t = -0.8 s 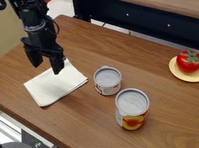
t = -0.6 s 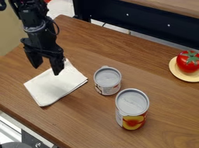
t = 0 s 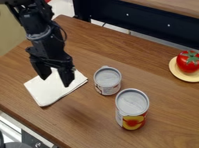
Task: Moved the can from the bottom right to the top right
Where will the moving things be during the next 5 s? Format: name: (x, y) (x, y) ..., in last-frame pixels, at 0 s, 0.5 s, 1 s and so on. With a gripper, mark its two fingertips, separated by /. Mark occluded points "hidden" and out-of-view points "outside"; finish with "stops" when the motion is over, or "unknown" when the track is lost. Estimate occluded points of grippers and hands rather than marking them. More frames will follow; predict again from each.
tall peach can: (132, 109) (132, 109) (132, 109) (132, 109) (133, 106) (136, 94) (142, 83) (146, 76) (147, 71) (146, 67) (143, 63)
black robot gripper: (44, 79)/(66, 87) (73, 103)/(99, 112) (93, 115)/(122, 125) (107, 120)/(136, 130) (113, 117)/(143, 126) (118, 102)/(147, 108) (126, 92)/(153, 96) (130, 84)/(158, 87) (132, 78)/(159, 81) (131, 75)/(158, 77) (128, 73)/(154, 74)

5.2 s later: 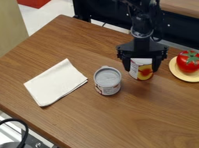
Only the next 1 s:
black robot gripper: (128, 71)/(155, 72) (121, 79)/(148, 81) (108, 81)/(135, 85)

